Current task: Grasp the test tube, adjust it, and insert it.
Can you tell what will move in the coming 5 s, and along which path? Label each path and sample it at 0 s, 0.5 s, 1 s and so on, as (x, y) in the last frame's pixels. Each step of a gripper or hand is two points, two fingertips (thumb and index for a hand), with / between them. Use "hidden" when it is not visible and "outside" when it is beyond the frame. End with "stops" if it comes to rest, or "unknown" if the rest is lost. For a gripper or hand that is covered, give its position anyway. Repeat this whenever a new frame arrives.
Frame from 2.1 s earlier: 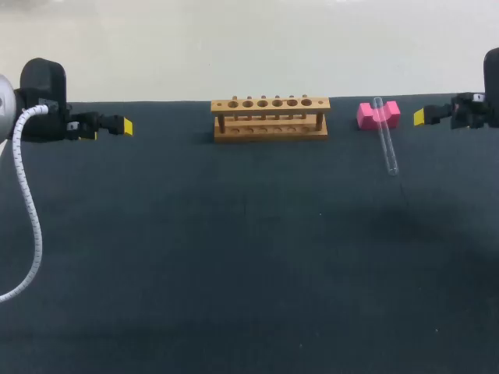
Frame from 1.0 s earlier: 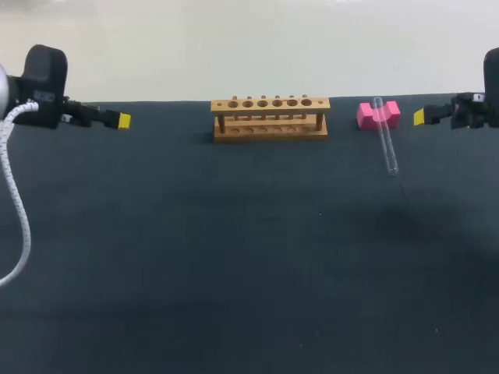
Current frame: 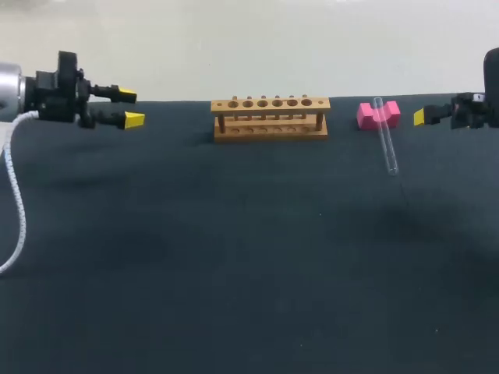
robot's left gripper: (136, 100)/(142, 120) (154, 99)/(158, 120) stops
robot's right gripper: (416, 122)/(451, 125) (416, 122)/(451, 125) (416, 122)/(451, 125) (402, 119)/(441, 122) (380, 121)/(423, 121) (377, 121)/(421, 122) (377, 121)/(421, 122) (378, 126)/(422, 123) (382, 131)/(425, 128) (378, 130)/(419, 127) (367, 132)/(406, 129)

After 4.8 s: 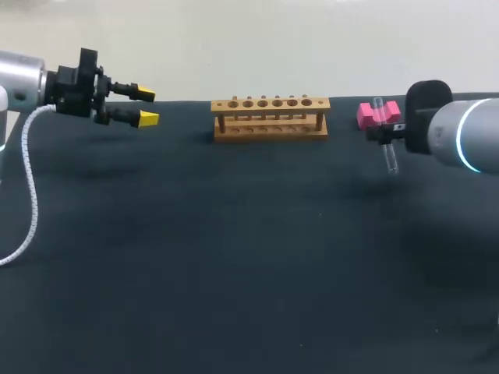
clear glass test tube: (386, 136) (386, 136) (386, 136) (386, 136) (386, 136) (387, 136) (389, 134) (385, 124) (365, 122) (331, 115) (304, 112)
robot's right gripper: (369, 133)/(409, 130) (364, 132)/(403, 129) (364, 132)/(401, 130) (364, 132)/(400, 131) (368, 133)/(393, 132) (376, 133)/(384, 133) (377, 131)/(385, 132) (373, 119)/(381, 120) (354, 115)/(363, 116) (328, 112)/(338, 114) (298, 109)/(308, 110)

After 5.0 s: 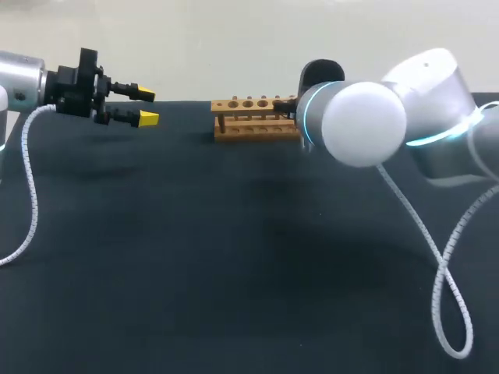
clear glass test tube: (304, 112) (299, 119) (298, 121) (298, 123) (298, 125) (298, 126) (300, 125) (307, 121) (322, 116) (336, 115) (339, 115)
robot's right gripper: (298, 109)/(308, 110) (290, 116)/(299, 117) (289, 121)/(298, 122) (288, 122)/(297, 124) (288, 125)/(297, 126) (288, 128)/(297, 129) (289, 127)/(298, 128) (296, 123)/(306, 125) (312, 116)/(322, 118) (326, 117)/(336, 118) (328, 115)/(338, 117)

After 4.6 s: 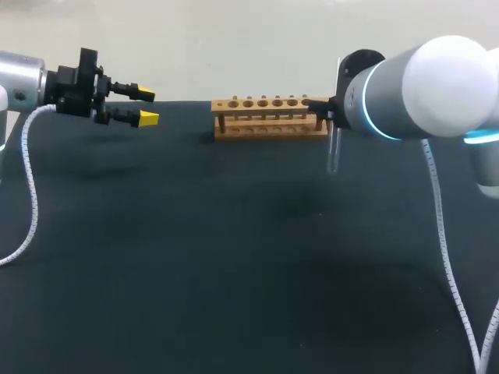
clear glass test tube: (338, 115) (339, 115) (339, 115) (339, 117) (338, 118) (336, 117) (327, 117) (309, 118) (300, 119) (296, 121) (295, 123)
human hand: outside outside (349, 75)/(338, 67) (347, 79)/(336, 72) (360, 80)/(349, 73) outside outside outside outside outside outside
robot's right gripper: (327, 116)/(338, 117) (328, 115)/(338, 117) (328, 115)/(338, 117) (328, 116)/(338, 117) (328, 116)/(338, 117) (328, 115)/(338, 117) (316, 115)/(326, 115) (299, 119)/(309, 118) (290, 122)/(300, 122) (287, 125)/(297, 124) (287, 128)/(296, 128)

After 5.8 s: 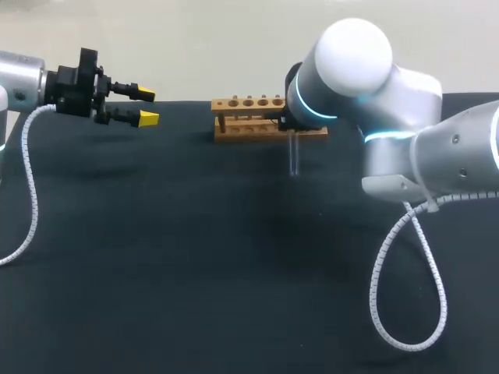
clear glass test tube: (294, 125) (304, 118) (315, 111) (323, 109) (325, 108) (321, 96) hidden (309, 51) (307, 49) (305, 47) (304, 51)
robot's right gripper: (287, 129)/(296, 130) (293, 122)/(303, 123) (306, 110)/(316, 111) (315, 109)/(326, 110) (315, 109)/(326, 110) (314, 94)/(324, 96) (307, 70)/(318, 72) (300, 49)/(311, 50) (296, 44)/(307, 45) stops

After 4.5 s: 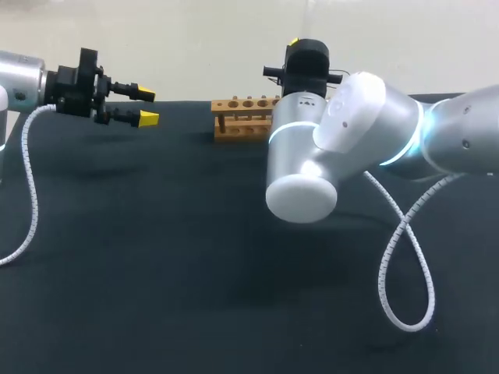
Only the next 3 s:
clear glass test tube: (305, 47) (304, 51) (301, 59) (298, 68) (297, 74) (297, 79) (296, 84)
robot's right gripper: (299, 44)/(309, 45) (297, 47)/(308, 48) (295, 54)/(305, 55) (292, 63)/(302, 64) (291, 71)/(301, 72) (291, 77)/(300, 78) (289, 78)/(303, 80)

